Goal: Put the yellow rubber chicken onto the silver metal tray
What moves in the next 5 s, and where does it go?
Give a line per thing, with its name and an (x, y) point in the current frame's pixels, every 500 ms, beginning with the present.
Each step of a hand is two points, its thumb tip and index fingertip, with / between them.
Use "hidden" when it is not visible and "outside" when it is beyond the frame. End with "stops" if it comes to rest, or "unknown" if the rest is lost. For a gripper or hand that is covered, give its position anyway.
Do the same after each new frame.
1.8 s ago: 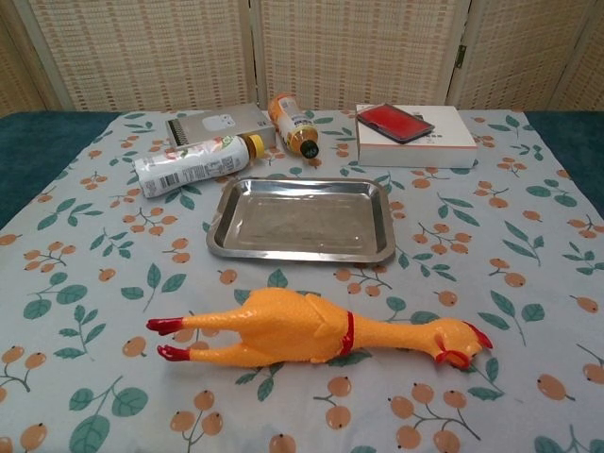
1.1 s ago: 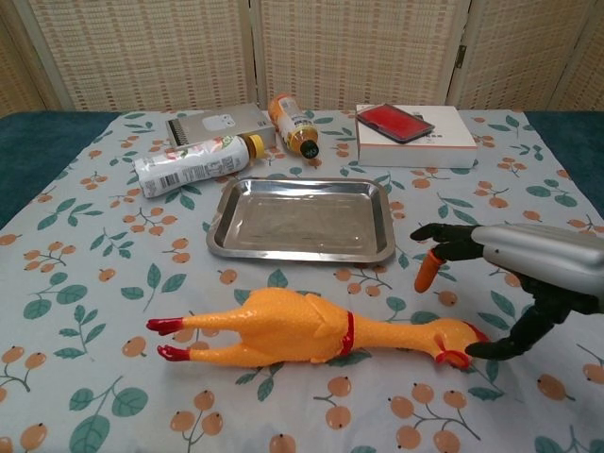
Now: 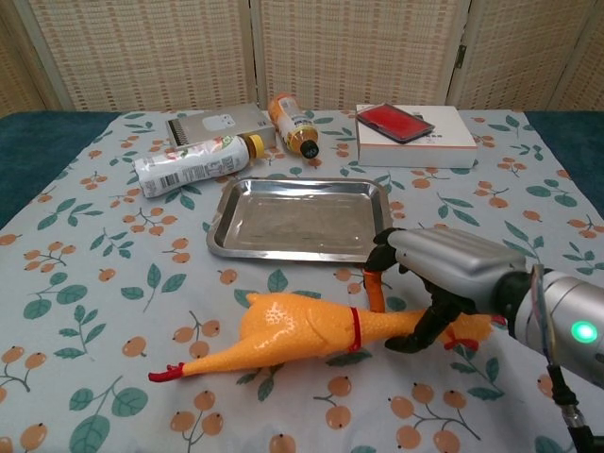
yellow rubber chicken: (319, 330) (315, 288) (319, 239) (288, 237) (240, 243) (215, 240) (213, 240) (223, 242) (228, 245) (227, 249) (230, 243)
left hand: outside outside (19, 271)/(35, 168) (107, 280)/(155, 180) (161, 281)/(200, 187) (176, 268)/(206, 182) (184, 262)/(200, 197) (194, 262)/(203, 208) (198, 271)/(215, 200) (197, 282)/(228, 186) (200, 268)/(225, 185)
right hand: (387, 344)/(377, 313) (377, 298)/(375, 268) (381, 252)/(380, 223) (349, 249)/(350, 220) (301, 257)/(302, 227) (273, 257)/(277, 227) (273, 255)/(278, 226) (283, 255)/(290, 226) (288, 256)/(296, 228) (289, 259)/(299, 230) (290, 254)/(300, 226)

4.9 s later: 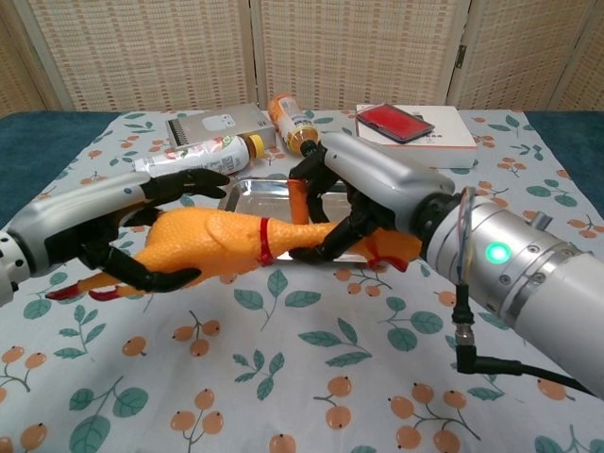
yellow rubber chicken: (230, 243) (230, 240) (234, 244) (249, 237) (309, 187) (310, 194) (294, 210) (305, 210) (340, 201) stops
left hand: (199, 273)/(227, 180) (202, 251)/(217, 203) (201, 263)/(218, 205) (187, 266)/(227, 170) (73, 185)/(103, 98) (47, 198)/(80, 112) (55, 203)/(87, 121) (53, 204)/(85, 122) (44, 197)/(76, 113) outside outside
right hand: (291, 253)/(300, 226) (289, 257)/(301, 227) (293, 256)/(305, 226) (310, 246)/(323, 217) (359, 206)/(376, 180) (352, 208)/(366, 186) (333, 229)/(344, 208) (346, 227)/(333, 152) (353, 217)/(338, 126) (523, 215)/(482, 82) outside

